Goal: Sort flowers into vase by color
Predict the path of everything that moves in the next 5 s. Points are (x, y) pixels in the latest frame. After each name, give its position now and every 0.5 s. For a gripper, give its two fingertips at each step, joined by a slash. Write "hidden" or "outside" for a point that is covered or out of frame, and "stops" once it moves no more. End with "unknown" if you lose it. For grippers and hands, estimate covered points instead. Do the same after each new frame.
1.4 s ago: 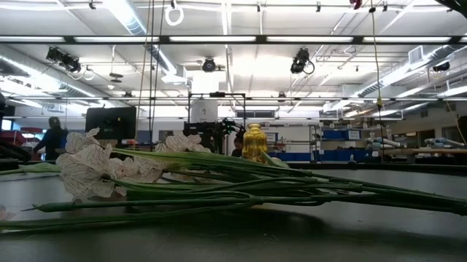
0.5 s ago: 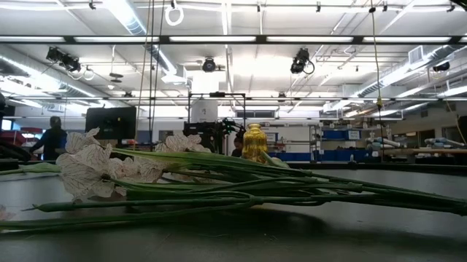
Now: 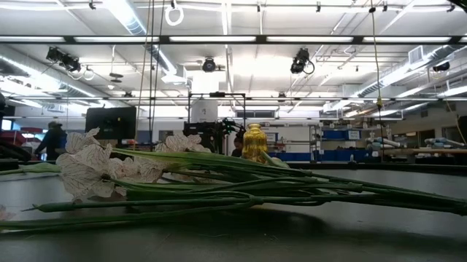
dark pink tulip: (317, 173) (317, 173) (317, 173) (317, 173) (317, 173) (317, 173) (317, 173) (317, 173) (317, 173) (322, 173) (320, 162)
robot's right gripper: outside outside outside outside outside (247, 63)/(254, 70) (260, 106)/(269, 111) (265, 126)/(280, 133) (271, 154)/(296, 159) (280, 175)/(297, 176) (289, 172)/(291, 172)

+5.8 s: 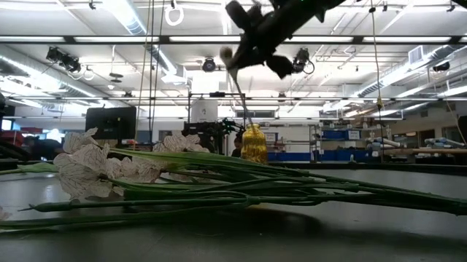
dark pink tulip: (237, 86) (244, 52) (246, 64) (247, 75) (247, 88) (242, 99) stops
robot's right gripper: (230, 71)/(230, 71) (238, 35)/(238, 35) (239, 40)/(240, 40) (242, 56)/(242, 56) (244, 68)/(248, 71) (239, 79)/(250, 90) (233, 69)/(242, 87) (214, 68)/(224, 86) (162, 83)/(175, 103) (174, 112)/(194, 129) (211, 118)/(231, 137)

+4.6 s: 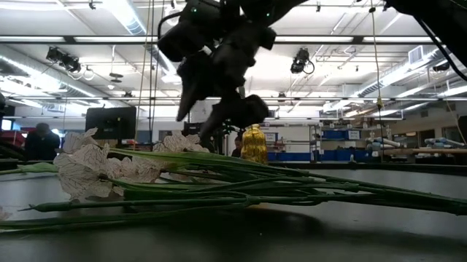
white flower bunch with green stems: (206, 182) (206, 182) (206, 182) (205, 182) (199, 184) (182, 179) (120, 78) (115, 34) (148, 29) (169, 25) (225, 33)
robot's right gripper: (185, 115)/(205, 133) (217, 115)/(237, 136) (237, 118)/(256, 147) (273, 142)/(277, 180) (283, 178)/(281, 196) (265, 179)/(265, 184) (110, 53)/(112, 56) (134, 48)/(135, 49) (166, 36)/(166, 37) (171, 21)/(171, 21) (226, 32)/(226, 32)

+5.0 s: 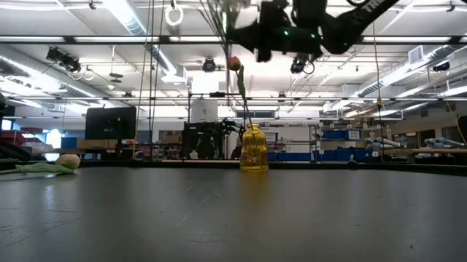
white flower bunch with green stems: (225, 33) (244, 46) (242, 58) (236, 76) (228, 92) stops
robot's left gripper: outside outside outside outside outside outside outside outside outside (168, 4)/outside (114, 106)/(132, 94)
robot's right gripper: (226, 32)/(226, 32) (248, 50)/(248, 50) (247, 60)/(247, 60) (247, 65)/(249, 68) (247, 63)/(251, 69) (256, 63)/(260, 72) (243, 66)/(247, 78) (239, 50)/(242, 64) (239, 48)/(242, 63) (240, 51)/(243, 66) (240, 54)/(244, 69)

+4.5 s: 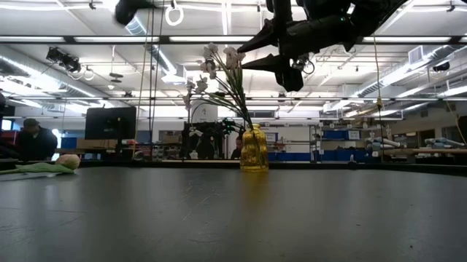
light pink tulip: (38, 167) (38, 167) (38, 167) (38, 167) (38, 167) (44, 162) (81, 131) (148, 80) (179, 50) (209, 20) (228, 5)
robot's left gripper: (168, 4)/outside (114, 106)/(132, 94) (82, 142)/(105, 134) (55, 157)/(73, 153) (44, 181)/(67, 178) (54, 178)/(59, 177) (113, 135)/(114, 135) (178, 50)/(178, 49) outside outside outside
robot's right gripper: (240, 51)/(243, 66) (240, 54)/(244, 69) (248, 69)/(252, 83) (252, 77)/(257, 90) (254, 77)/(258, 90) (254, 77)/(258, 90) (249, 70)/(253, 84) (241, 33)/(241, 49) (237, 19)/(236, 37) (230, 4)/(230, 23) outside/(227, 15)

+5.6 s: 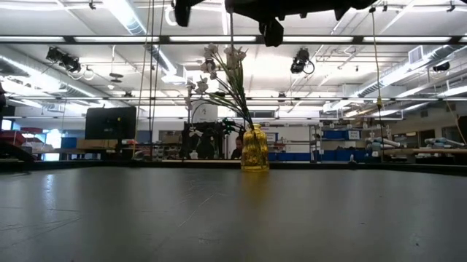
light pink tulip: (231, 15) (269, 40) (262, 50) (255, 60) (250, 80) (248, 84) (244, 82) stops
robot's left gripper: outside outside outside outside outside outside outside outside (179, 4)/outside (122, 79)/(142, 65) outside/(18, 65)
robot's right gripper: (228, 7)/(228, 8) (264, 29)/(264, 30) (256, 38)/(256, 38) (251, 47)/(252, 47) (248, 79)/(252, 82) (269, 94)/(277, 101) (280, 95)/(287, 102) (278, 92)/(286, 101) stops

